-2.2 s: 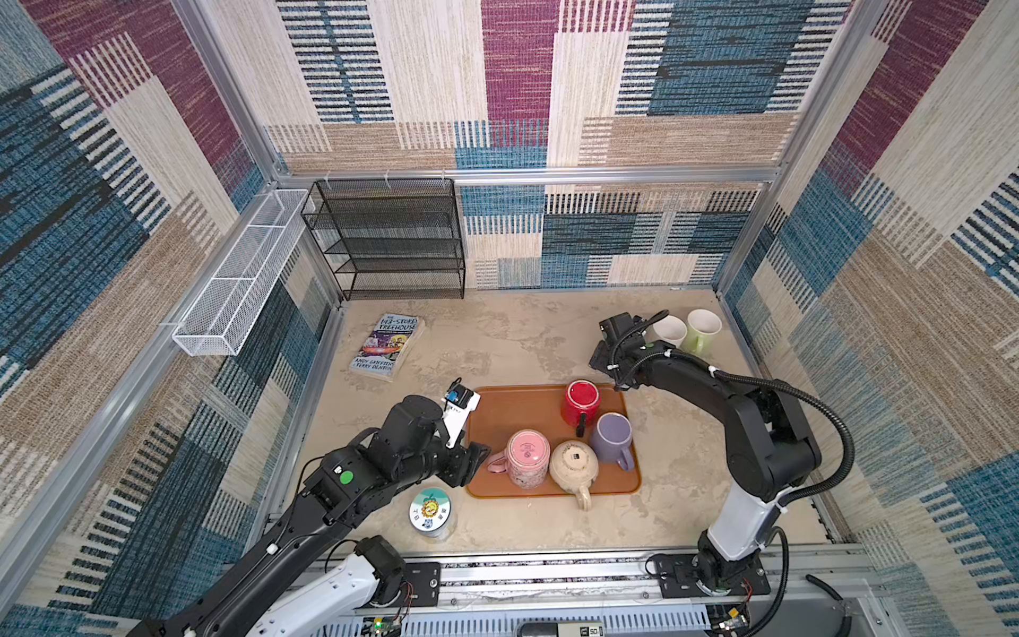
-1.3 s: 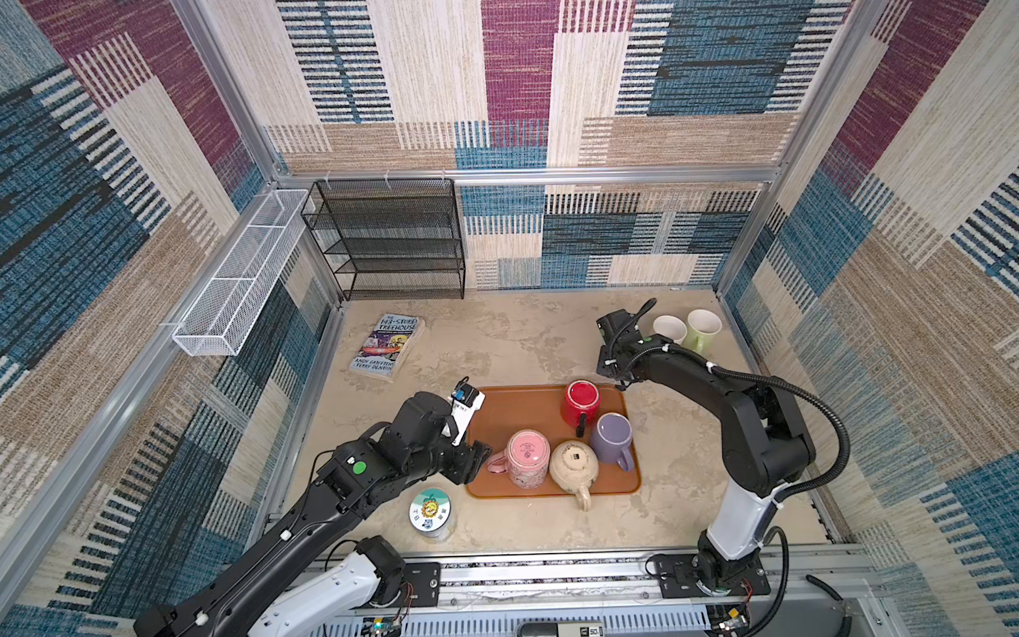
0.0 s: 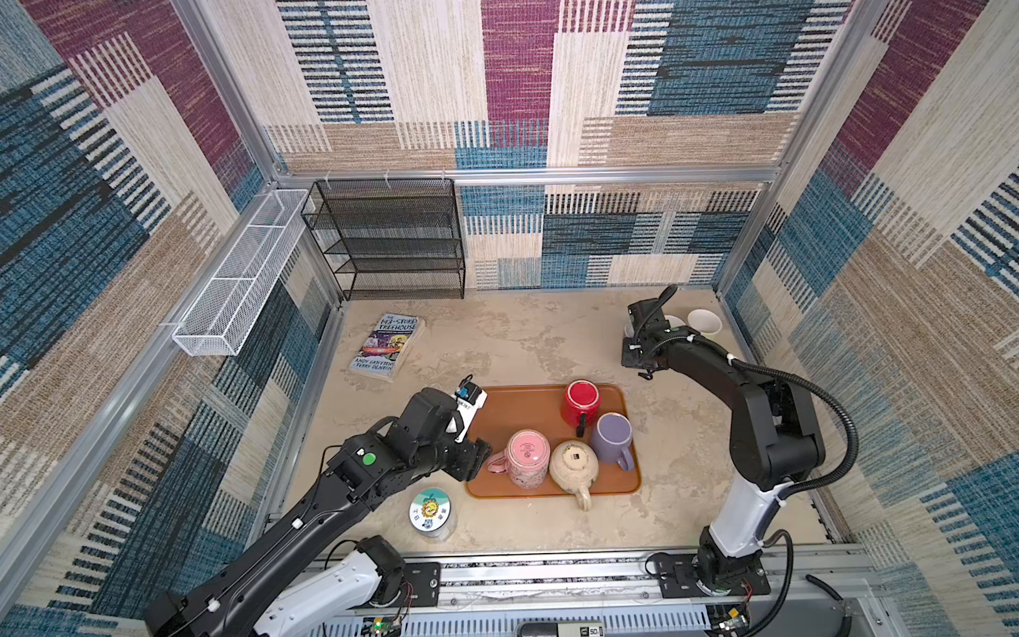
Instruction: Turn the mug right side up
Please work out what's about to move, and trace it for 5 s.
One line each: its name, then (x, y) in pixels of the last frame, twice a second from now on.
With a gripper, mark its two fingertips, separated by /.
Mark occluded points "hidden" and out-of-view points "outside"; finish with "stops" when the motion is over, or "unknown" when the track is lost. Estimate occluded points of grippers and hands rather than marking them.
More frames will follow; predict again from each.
robot's left gripper: (465, 435)/(491, 450) (466, 436)/(492, 451) (466, 436)/(492, 451) (467, 429)/(493, 443) (476, 410)/(503, 423) (491, 405)/(517, 418) (490, 406)/(515, 418) (489, 406)/(514, 418) (489, 405)/(514, 418) (511, 399)/(533, 409) (536, 408)/(557, 420)
robot's right gripper: (635, 356)/(641, 357) (634, 352)/(640, 352) (633, 357)/(647, 357) (626, 346)/(652, 346) (606, 374)/(633, 371) (594, 403)/(620, 398) (580, 414)/(601, 410) (574, 415)/(593, 412) (557, 413)/(573, 411) (565, 395)/(584, 393) (604, 383)/(621, 387)

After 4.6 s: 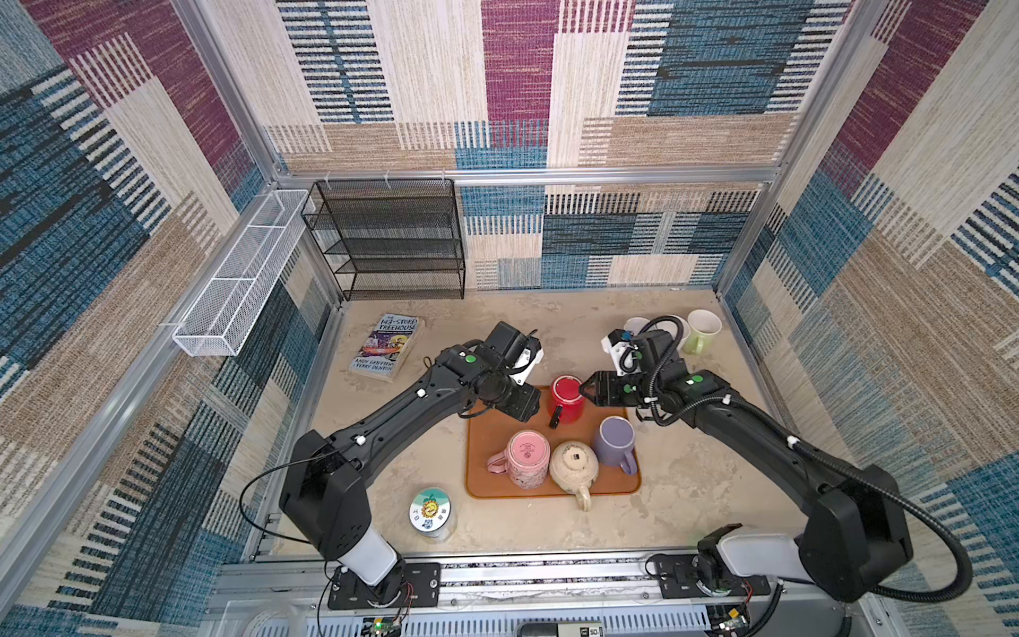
robot's left gripper: (516, 400)/(538, 411) (538, 408)/(558, 420) (545, 410)/(564, 422) (549, 409)/(560, 416) (551, 408)/(557, 412) (552, 407)/(556, 410) (551, 405)/(561, 411) (556, 404)/(566, 411) (562, 404)/(572, 411) stops
robot's right gripper: (578, 390)/(597, 390) (606, 381)/(622, 385) (608, 381)/(624, 384) (607, 383)/(623, 386) stops

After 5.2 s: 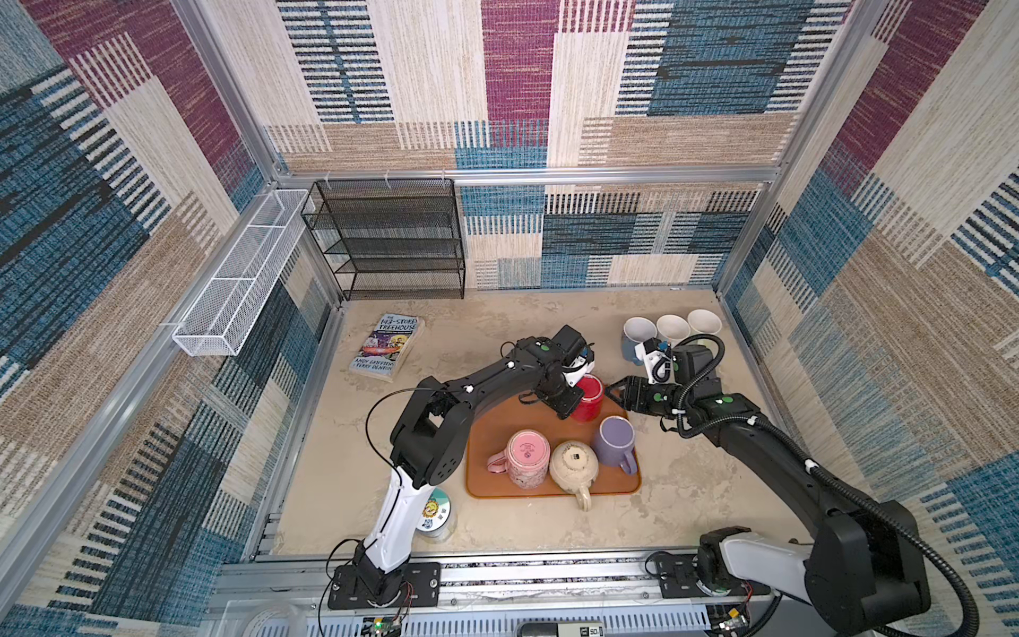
red mug: (586, 397) (583, 395) (579, 377) (576, 359) (574, 335) (566, 314) (564, 305) (564, 299) (566, 293) (564, 289) (560, 286)
robot's left gripper: (565, 406)/(574, 411) (570, 410)/(574, 412) (567, 404)/(572, 407) (564, 381)/(568, 384) (564, 356)/(568, 358) (560, 340)/(563, 341) (565, 329)/(567, 330) (561, 325)/(564, 326) (564, 321)/(566, 321) stops
robot's right gripper: (605, 391)/(620, 394) (606, 392)/(621, 395) (606, 392)/(621, 396) (603, 392)/(617, 393) (593, 395)/(599, 392) (596, 375)/(593, 371) (579, 348)/(571, 353) (575, 338)/(568, 345) (573, 327)/(567, 331) (568, 317)/(562, 320) (564, 311)/(563, 312)

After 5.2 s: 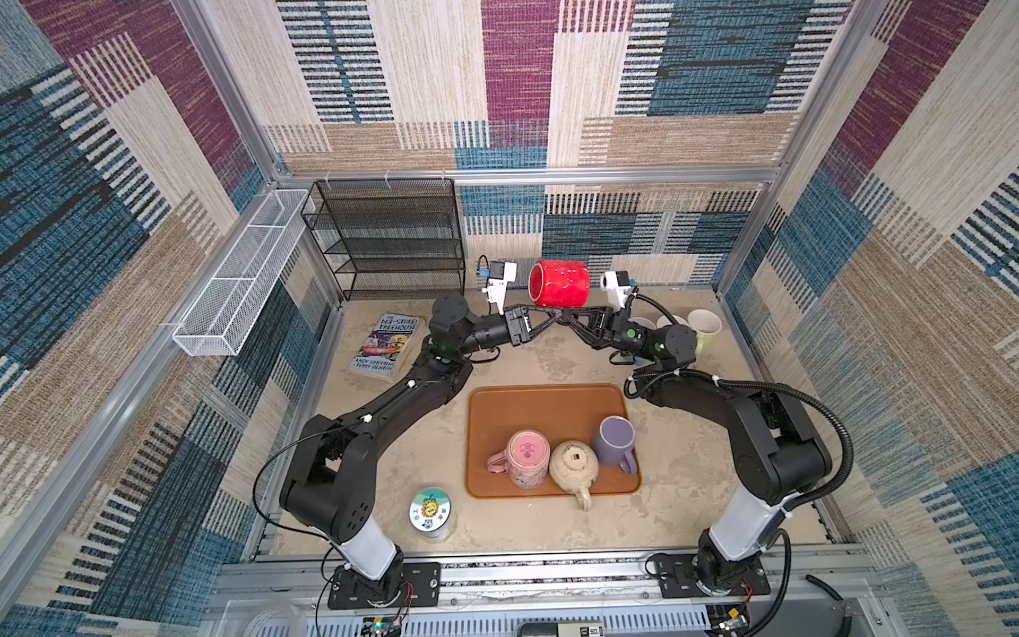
red mug: (559, 285) (571, 281) (589, 278) (585, 282) (575, 321) (589, 335) (598, 342) stops
robot's left gripper: (561, 314)/(563, 315) (567, 326)/(569, 328) (554, 332)/(565, 337) (517, 347)/(545, 354) (476, 381)/(513, 391) (474, 387)/(511, 396) stops
robot's right gripper: (565, 311)/(562, 312) (574, 311)/(572, 311) (591, 309)/(590, 308) (589, 306)/(592, 307) (582, 343)/(588, 343) (592, 352)/(598, 352) (601, 358)/(606, 357) (607, 361)/(612, 361) (600, 359)/(616, 358) (598, 348)/(626, 345) (603, 367)/(634, 362)

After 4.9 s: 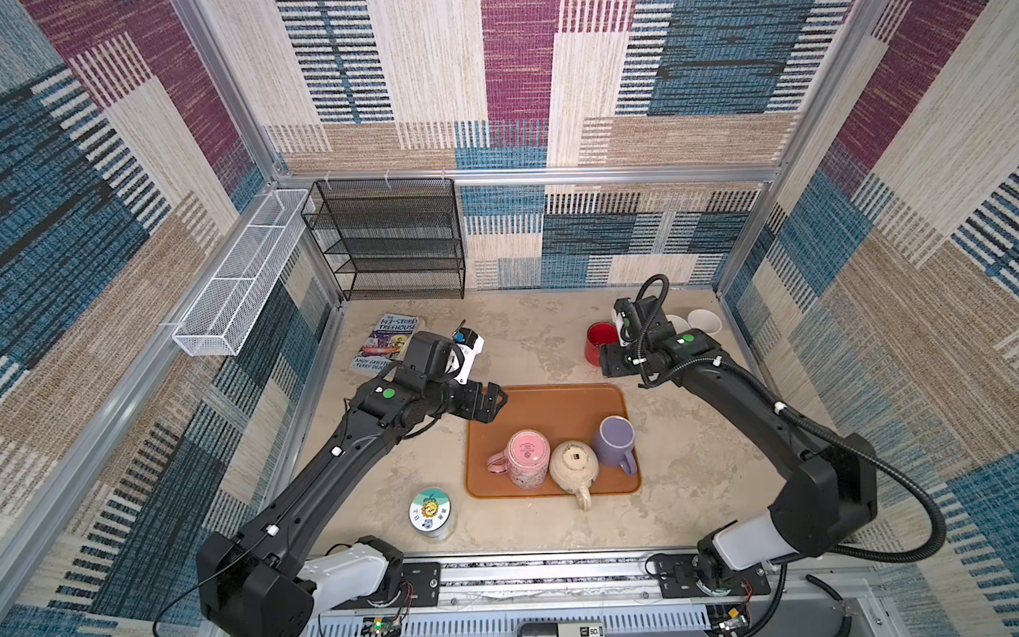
purple mug: (615, 441) (615, 441) (615, 441) (615, 441) (614, 440) (608, 434) (605, 430) (604, 426) (600, 416) (599, 416) (592, 408)
robot's left gripper: (468, 388)/(506, 399) (466, 403)/(504, 416) (456, 425)/(494, 438) (459, 436)/(495, 450) stops
robot's right gripper: (601, 361)/(632, 356) (617, 400)/(649, 395) (620, 416)/(648, 415) (616, 457)/(642, 459) (612, 458)/(633, 460) (604, 442)/(623, 443) (612, 447)/(629, 447) (605, 444)/(622, 443) (602, 429)/(613, 428) stops

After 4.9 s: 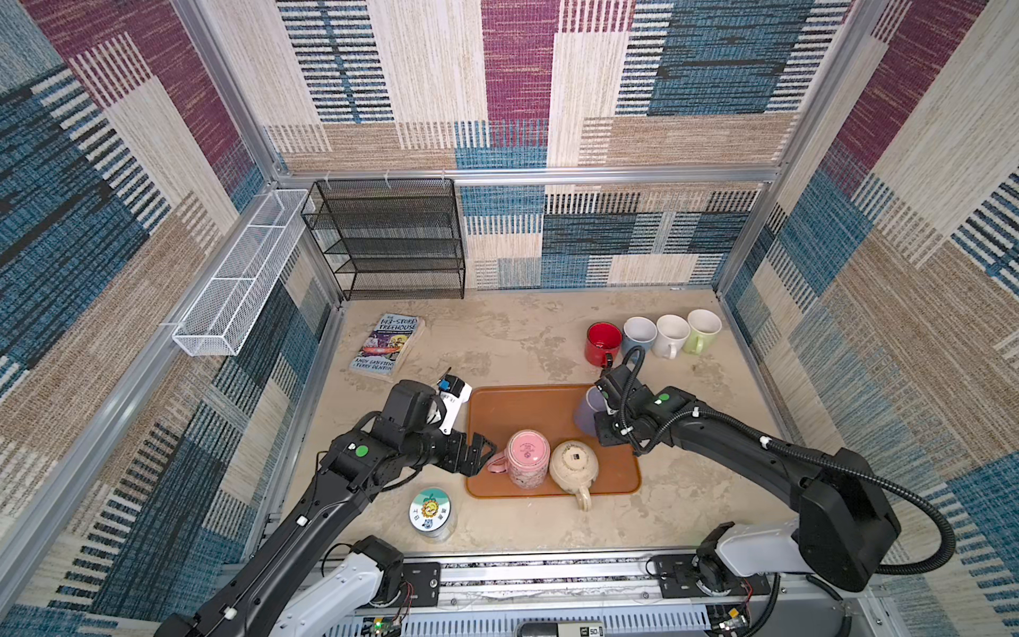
purple mug: (594, 412) (584, 389) (576, 355) (573, 347) (569, 339) (567, 333) (567, 335) (552, 341) stops
robot's left gripper: (459, 437)/(495, 450) (468, 423)/(503, 433) (491, 392)/(520, 399) (525, 380)/(539, 385) (551, 365)/(559, 369) (568, 364)/(571, 366) (568, 365)/(570, 366) (550, 371)/(553, 372) (541, 373)/(546, 372) (536, 370)/(542, 371) (540, 359)/(546, 361)
robot's right gripper: (602, 431)/(609, 430) (592, 408)/(598, 407) (584, 380)/(589, 379) (579, 368)/(581, 367) (575, 364)/(576, 362) (572, 365)/(572, 363) (571, 366)/(572, 364) (572, 384)/(575, 376) (580, 400)/(594, 387) (592, 399)/(618, 396) (604, 393)/(637, 394)

